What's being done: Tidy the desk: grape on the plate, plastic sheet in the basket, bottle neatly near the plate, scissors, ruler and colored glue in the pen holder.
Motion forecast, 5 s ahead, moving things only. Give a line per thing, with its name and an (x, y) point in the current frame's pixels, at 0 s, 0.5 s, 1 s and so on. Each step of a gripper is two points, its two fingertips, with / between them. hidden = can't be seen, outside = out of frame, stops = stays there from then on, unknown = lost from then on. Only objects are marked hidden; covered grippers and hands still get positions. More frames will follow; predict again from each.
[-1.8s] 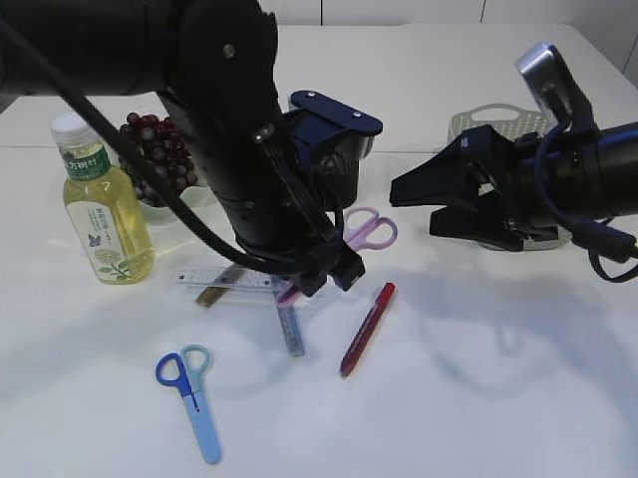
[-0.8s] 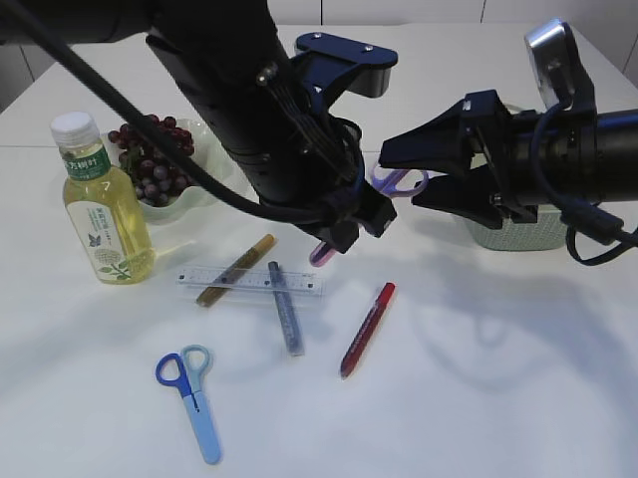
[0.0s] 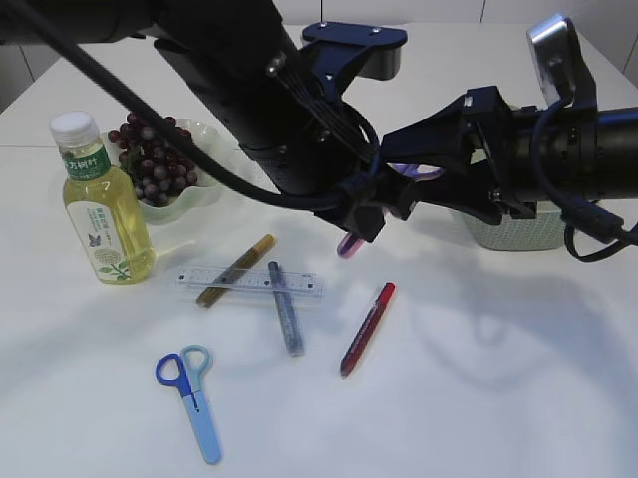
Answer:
pink scissors: (392, 194) (405, 183) (413, 176) (417, 170) stops
robot's left gripper: (362, 227)/(373, 232) (381, 216)/(392, 220) (391, 213)/(402, 216) (395, 207)/(406, 210) (397, 205)/(408, 208) (398, 204)/(410, 208) (399, 204)/(411, 207) (399, 203)/(412, 206) (398, 202)/(414, 206) (397, 200)/(419, 206) (398, 202)/(424, 208)
robot's right gripper: (383, 151)/(410, 186) (384, 148)/(411, 184) (386, 142)/(411, 178) (392, 149)/(407, 171) (395, 152)/(403, 164) stops

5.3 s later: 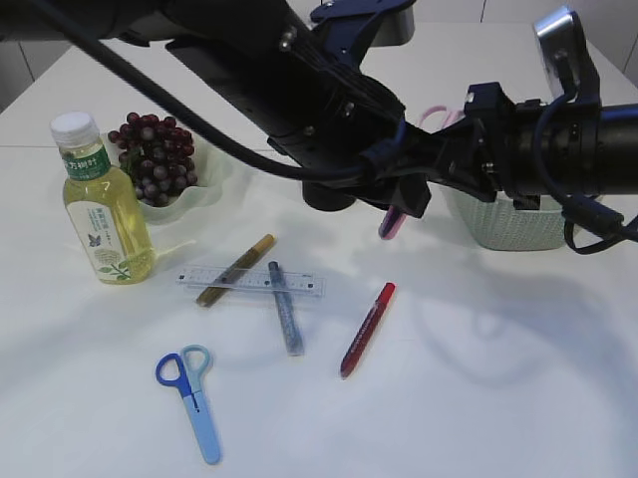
pink scissors: (421, 168) (433, 177) (438, 185) (450, 131) (406, 83) (362, 34) (344, 33) (341, 53) (340, 74) (339, 85) (332, 154)
robot's left gripper: (400, 204)/(427, 209) (384, 200)/(410, 205) (303, 220)/(326, 229) (258, 199)/(281, 210) (252, 186)/(276, 198) (238, 176)/(261, 189) (233, 166)/(255, 180) (232, 159)/(254, 173) stops
robot's right gripper: (399, 158)/(403, 163) (406, 170)/(411, 174) (413, 184)/(418, 185) (436, 126)/(441, 126) (382, 61)/(387, 60) (346, 15)/(352, 14) (335, 41)/(341, 39) (330, 60)/(335, 58) (330, 74)/(335, 73) stops

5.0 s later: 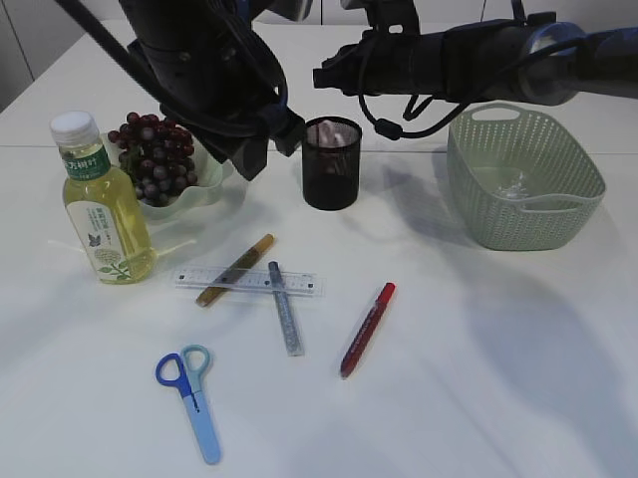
robot's left gripper: (235, 156)/(256, 170) (234, 156)/(256, 170) (228, 164)/(250, 178) (259, 194)/(286, 200) (201, 256)/(233, 258) (90, 406)/(130, 400) (167, 431)/(201, 416) (169, 422)/(199, 409) (167, 402)/(203, 383) (178, 420)/(215, 402) (181, 443)/(218, 427)
robot's right gripper: (330, 72)/(337, 71) (310, 81)/(318, 79) (360, 153)/(368, 152) (438, 141)/(451, 140) (465, 158)/(489, 158) (480, 171)/(506, 172) stops

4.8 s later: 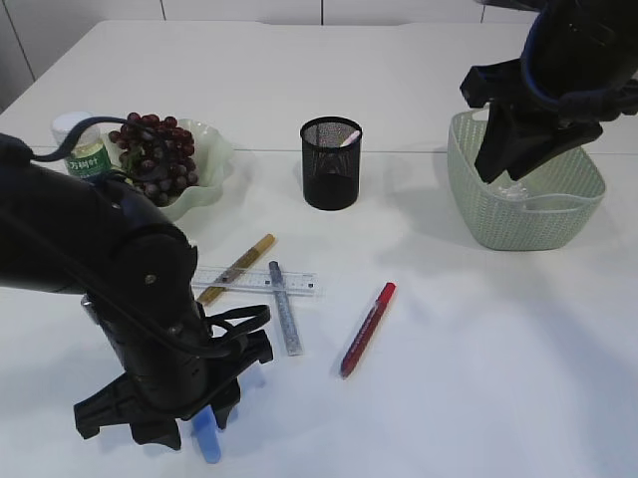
robot's left gripper: (180, 436)/(217, 420) (187, 441)/(223, 425) (185, 448)/(222, 432) (186, 449)/(222, 433) (183, 449)/(219, 434) (181, 456)/(217, 441) (187, 452)/(212, 442) (190, 450)/(204, 446) (179, 447)/(193, 447) (171, 450)/(184, 454) (167, 453)/(180, 458)

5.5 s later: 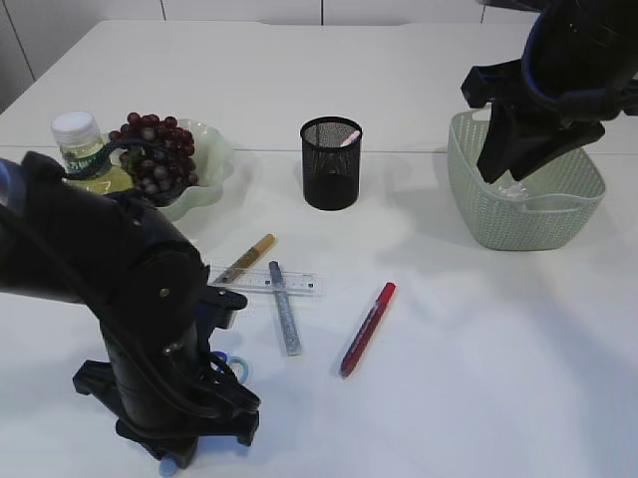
blue scissors: (201, 406) (202, 397) (203, 391) (204, 365) (208, 329) (226, 279) (239, 249) (245, 236) (255, 225) (267, 217) (286, 198)
robot's left gripper: (166, 456)/(179, 460) (166, 446)/(180, 450) (169, 441)/(182, 445) (171, 417)/(185, 421) (171, 383)/(186, 386) (196, 335)/(210, 337) (220, 287)/(235, 288) (221, 286)/(236, 287) (238, 274)/(252, 274) (251, 271)/(265, 271) (268, 256)/(283, 255)
robot's right gripper: (485, 172)/(511, 171) (477, 188)/(503, 188) (426, 210)/(447, 211) (383, 204)/(401, 205) (382, 137)/(396, 143) (375, 187)/(386, 192) (362, 174)/(371, 178) (360, 189)/(368, 197) (356, 157)/(363, 171) (354, 152)/(365, 175) (340, 145)/(356, 174)

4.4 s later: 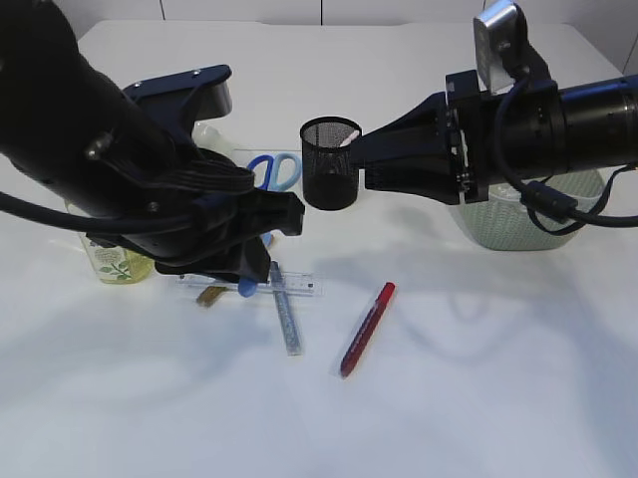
blue scissors: (265, 218) (277, 209) (302, 185) (310, 183) (314, 179) (315, 174) stops
robot's left gripper: (246, 274)/(261, 273) (260, 266)/(274, 264) (285, 246)/(299, 245) (298, 241)/(313, 239) (301, 239)/(316, 237) (304, 235)/(319, 233) (305, 234)/(320, 232) (305, 233)/(322, 231) (300, 233)/(328, 229) (299, 232)/(334, 226) (288, 236)/(326, 232)
robot's right gripper: (354, 153)/(365, 174) (349, 144)/(364, 173) (308, 128)/(325, 159) (300, 135)/(320, 163) (285, 131)/(307, 156) (294, 141)/(303, 151) (298, 144)/(302, 148) stops

